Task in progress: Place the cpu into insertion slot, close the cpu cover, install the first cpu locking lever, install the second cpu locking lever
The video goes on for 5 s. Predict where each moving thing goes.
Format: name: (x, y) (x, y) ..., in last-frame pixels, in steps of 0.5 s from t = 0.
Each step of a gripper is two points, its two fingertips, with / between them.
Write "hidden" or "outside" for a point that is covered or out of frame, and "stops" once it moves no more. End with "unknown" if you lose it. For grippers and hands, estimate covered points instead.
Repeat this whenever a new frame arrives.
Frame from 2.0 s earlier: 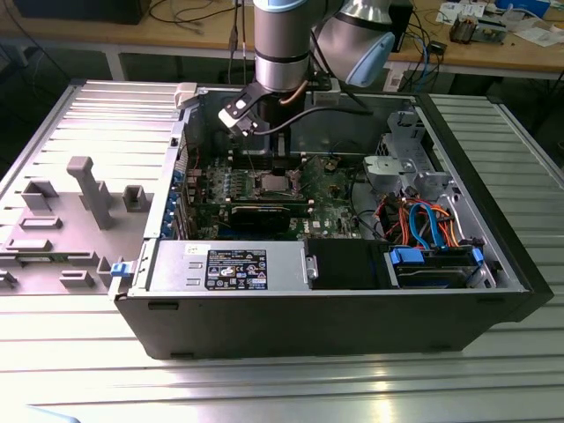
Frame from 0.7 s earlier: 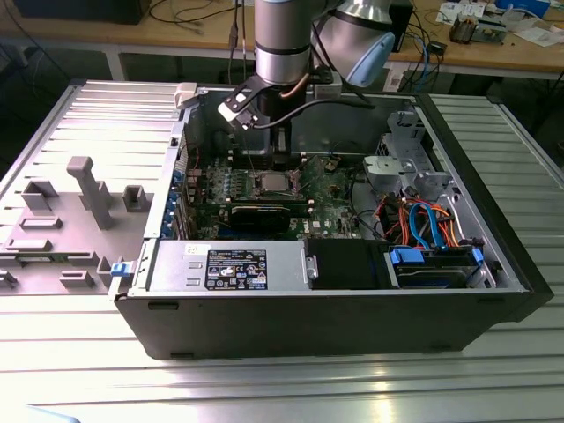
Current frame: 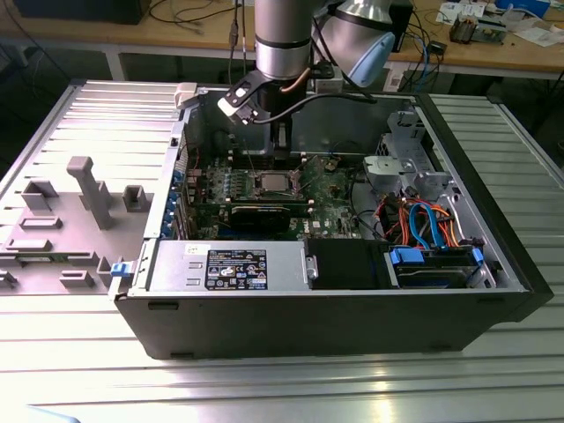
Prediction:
gripper: (279, 166)/(279, 166) (280, 162)/(280, 162) (280, 159)/(280, 159) (280, 157)/(280, 157) (280, 156)/(280, 155) (282, 156)/(282, 155) stops

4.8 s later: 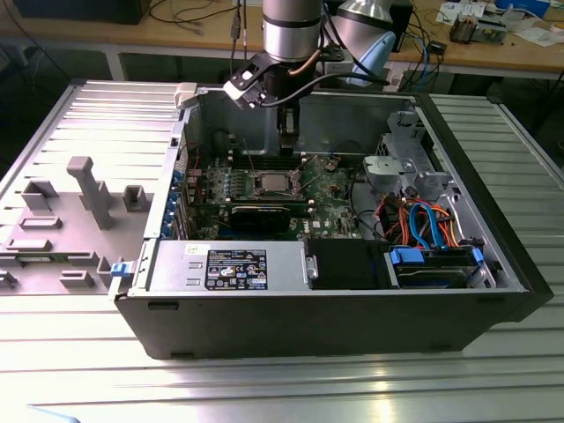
gripper: (286, 156)/(286, 156) (287, 156)/(287, 156) (290, 156)/(290, 156) (292, 156)/(292, 156) (293, 156)/(293, 156) (294, 156)/(294, 156) (295, 156)/(295, 156) stops

